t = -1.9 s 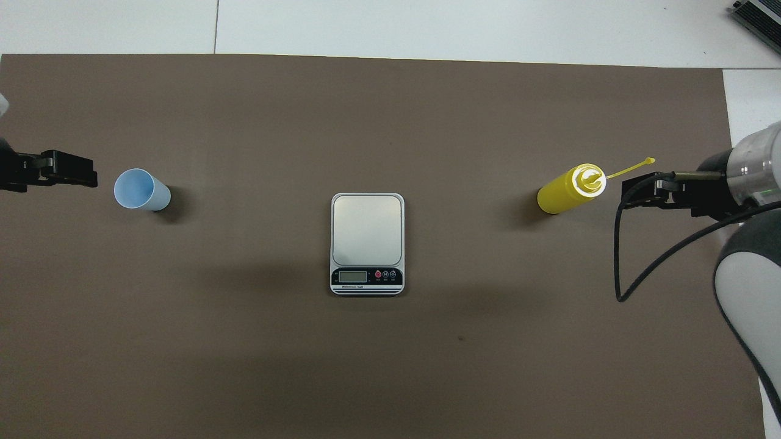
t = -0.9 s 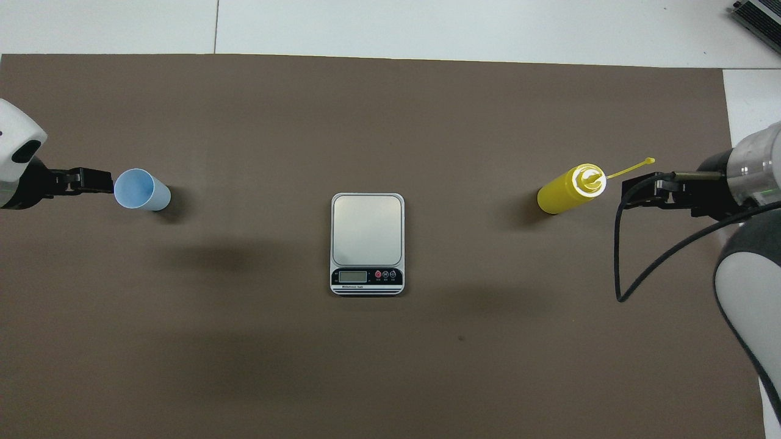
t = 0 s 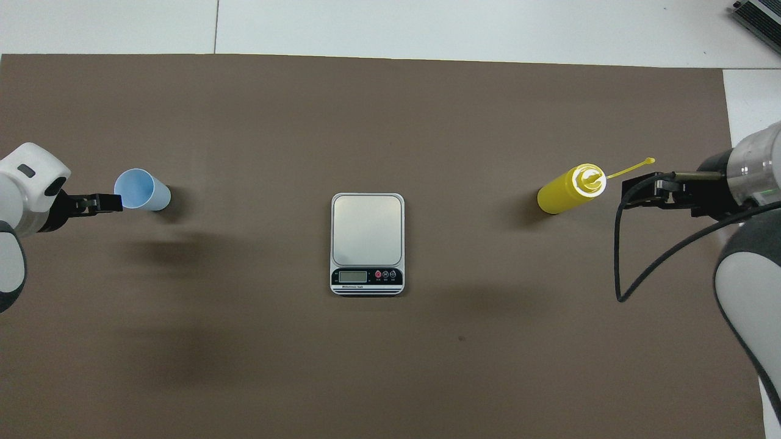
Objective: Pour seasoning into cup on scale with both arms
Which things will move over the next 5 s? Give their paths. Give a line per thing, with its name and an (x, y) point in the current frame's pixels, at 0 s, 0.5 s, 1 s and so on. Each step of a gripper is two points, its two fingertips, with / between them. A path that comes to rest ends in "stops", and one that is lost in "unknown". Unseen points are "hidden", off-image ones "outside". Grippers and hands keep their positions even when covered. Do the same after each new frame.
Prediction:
blue cup: (142, 190) (142, 190) (142, 190) (142, 190) (142, 190) (142, 190) (143, 190) (148, 191) (152, 186) (204, 178) (257, 181)
robot's left gripper: (114, 204)/(64, 210) (119, 201)/(70, 208) (128, 197)/(81, 204) (130, 197)/(86, 204) (135, 195)/(94, 206) (134, 196)/(107, 203) (130, 197)/(118, 201) (132, 197)/(127, 198) (133, 191)/(131, 192) (178, 180)/(176, 181) (248, 192)/(246, 193)

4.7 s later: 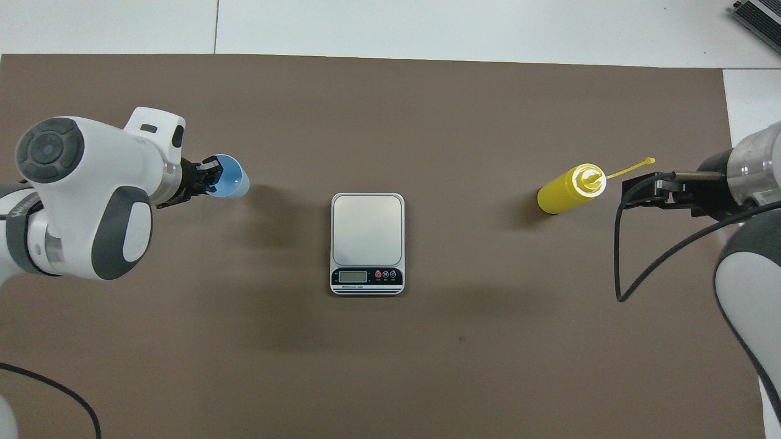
blue cup: (226, 177) (272, 183) (322, 200) (351, 214) (361, 222) stops
robot's left gripper: (206, 185)/(204, 186) (267, 198)/(266, 199) (314, 212)/(313, 213) (335, 224)/(333, 225) (345, 235)/(343, 236) (344, 232)/(342, 233) (345, 229)/(341, 231) (351, 207)/(332, 220) (331, 174)/(308, 192) (276, 164)/(247, 179) (120, 159)/(79, 170)
robot's right gripper: (693, 208)/(628, 201) (693, 208)/(628, 201) (695, 208)/(630, 200) (699, 208)/(633, 200) (699, 208)/(633, 200) (699, 208)/(633, 200) (702, 208)/(637, 199) (705, 205)/(639, 201) (709, 196)/(655, 206) (699, 193)/(659, 214) (676, 189)/(651, 220)

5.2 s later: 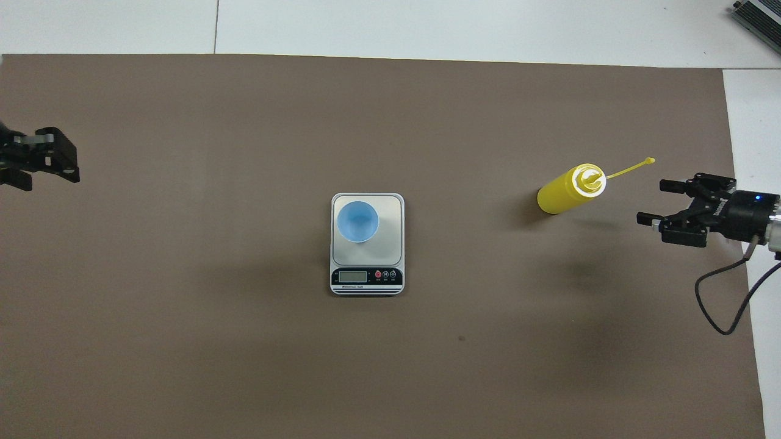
yellow squeeze bottle: (571, 189) (571, 189) (571, 189) (571, 189) (571, 189) (572, 188) (573, 185) (565, 177) (519, 167) (458, 168) (443, 177)
robot's left gripper: (69, 175)/(24, 183) (69, 212)/(27, 217) (89, 211)/(44, 216) (82, 208)/(16, 216) stops
robot's right gripper: (658, 185)/(637, 216) (631, 178)/(611, 210) (597, 181)/(579, 213) (576, 174)/(558, 206) (570, 172)/(551, 203) (563, 175)/(551, 194) (558, 166)/(547, 181) (517, 158)/(504, 174) (472, 161)/(457, 178) (458, 163)/(444, 181) (450, 171)/(438, 191)

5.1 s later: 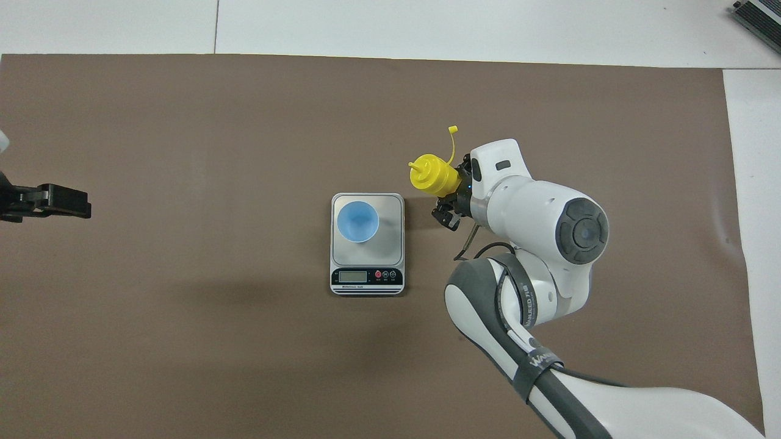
yellow squeeze bottle: (441, 178) (446, 174) (452, 181) (440, 188) (439, 188) (438, 191) (433, 198) (433, 203) (434, 203) (436, 207) (455, 199)
robot's right gripper: (450, 172)/(439, 192) (461, 163)/(451, 185) (457, 164)/(449, 185) (444, 172)/(439, 191) (441, 173)/(439, 191) (441, 173)/(440, 190) (435, 184)/(435, 199) (438, 185)/(438, 199) (434, 185)/(432, 200) (441, 190)/(433, 207) (460, 183)/(449, 203)

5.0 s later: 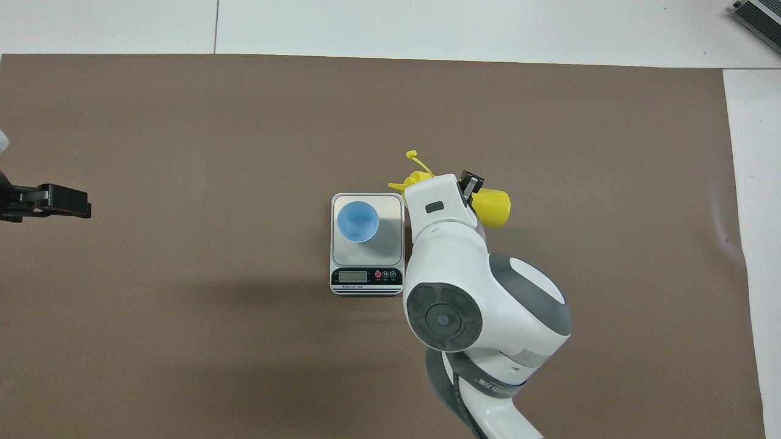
yellow squeeze bottle: (455, 199) (468, 180) (497, 166) (542, 157) (549, 161) (574, 182) (577, 184) (586, 189) stops
robot's right gripper: (460, 183)/(449, 203) (487, 169)/(475, 190) (518, 158)/(507, 179) (545, 159)/(535, 177) (550, 166)/(540, 183) (563, 174)/(555, 191) (573, 170)/(559, 195) (601, 179)/(584, 213) (649, 190)/(631, 229) (699, 188)/(676, 227) (694, 178)/(661, 215)

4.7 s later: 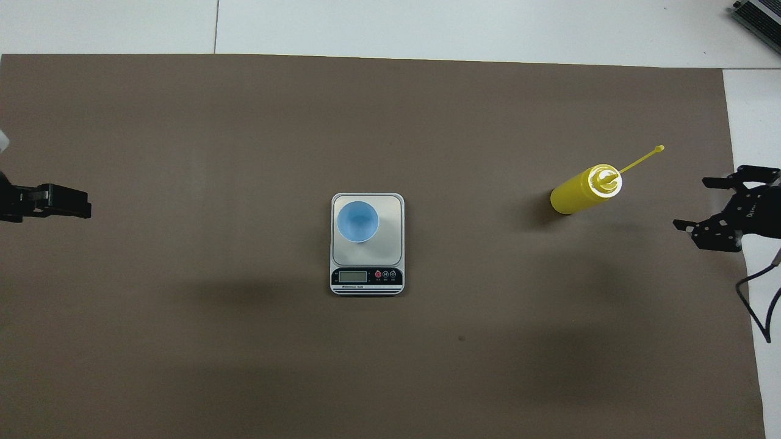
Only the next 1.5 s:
robot's right gripper: (704, 183)/(677, 222) (695, 173)/(655, 206) (700, 192)/(638, 200) (721, 193)/(651, 185)

